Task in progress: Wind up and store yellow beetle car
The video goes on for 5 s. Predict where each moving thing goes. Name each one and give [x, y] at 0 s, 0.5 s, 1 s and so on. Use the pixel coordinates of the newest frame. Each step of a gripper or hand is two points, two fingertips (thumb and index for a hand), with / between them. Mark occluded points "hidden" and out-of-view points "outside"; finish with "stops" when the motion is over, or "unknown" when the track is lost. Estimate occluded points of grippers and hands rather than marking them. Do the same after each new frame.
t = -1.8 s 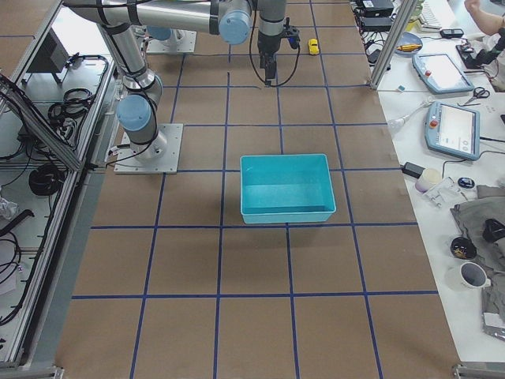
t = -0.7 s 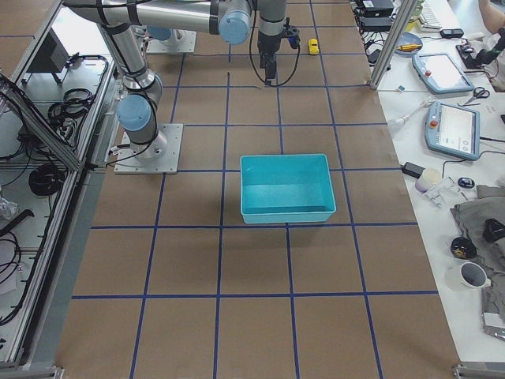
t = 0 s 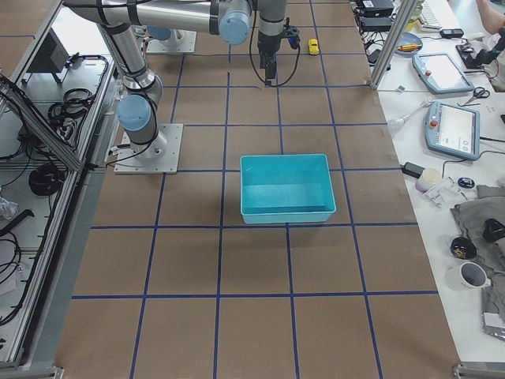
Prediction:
robot's left gripper: outside outside outside outside/[276, 2] [302, 10]/[291, 19] [316, 28]/[300, 32] [323, 36]/[307, 35] [324, 42]/[308, 40] stops

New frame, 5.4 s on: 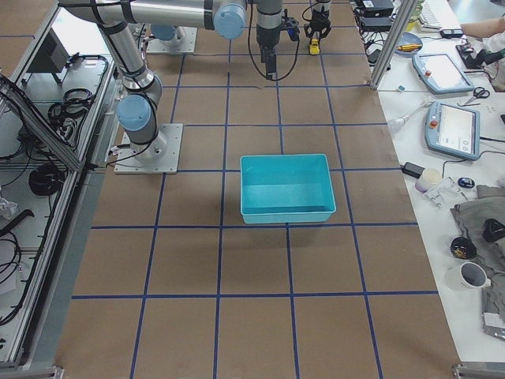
yellow beetle toy car: [314, 47] [314, 47] [314, 45] [313, 42] [312, 39] [312, 36] [312, 38] [312, 43] [314, 62] [318, 94] [321, 125]
robot's left gripper: [319, 45]/[311, 44] [318, 45]/[311, 45] [318, 45]/[311, 45] [318, 41]/[311, 41] [317, 37]/[310, 37] [316, 35]/[310, 34] [316, 34]/[310, 34] [319, 34]/[307, 33] [320, 33]/[306, 33] [321, 31]/[307, 31] [318, 11]/[305, 15]

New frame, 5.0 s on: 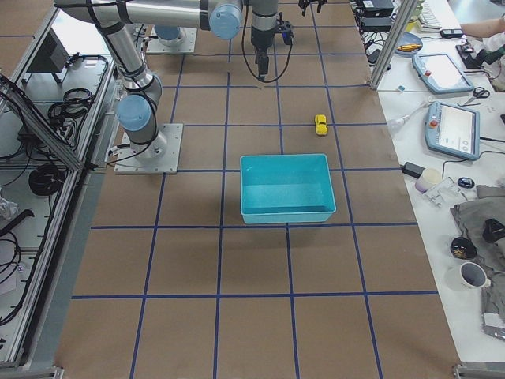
yellow beetle toy car: [321, 124] [323, 136] [323, 137] [323, 137] [323, 137] [323, 137] [323, 137] [319, 133] [313, 125] [306, 124] [295, 152]
human hand: outside outside [493, 9]/[497, 3] [496, 13]/[499, 7] [499, 18]/[502, 11] [498, 20]/[502, 13] [498, 23]/[501, 16] [498, 23]/[501, 16] [498, 22]/[501, 16] [498, 21]/[501, 14] [497, 17]/[501, 10]
robot's left gripper: [319, 14]/[305, 16] outside outside outside outside outside stops
robot's right gripper: [258, 65]/[261, 81] [260, 70]/[264, 85] [280, 86]/[290, 99] [295, 107]/[315, 112] [308, 121]/[329, 120] [316, 131]/[336, 129] [315, 134]/[335, 133] [316, 140]/[326, 140] [312, 128]/[323, 129] [298, 122]/[310, 125] [279, 154]/[291, 159]

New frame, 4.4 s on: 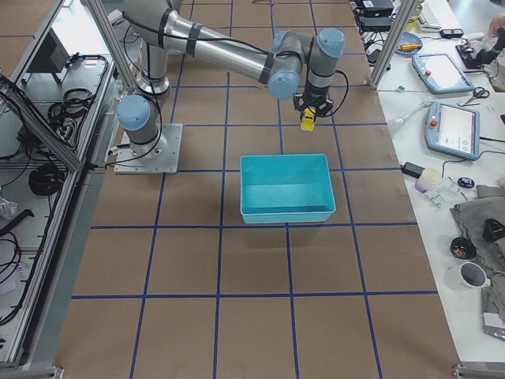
yellow beetle toy car: [308, 119] [297, 147] [286, 174] [285, 183] [286, 187] stops
robot's right gripper: [301, 119]/[313, 122] [282, 149]/[294, 154] [277, 175]/[289, 178] [281, 186]/[293, 188] [282, 188]/[293, 190] [281, 179]/[302, 183] [270, 152]/[293, 162] [271, 121]/[285, 139] [279, 88]/[283, 106] [275, 62]/[275, 78] [269, 57]/[268, 72]

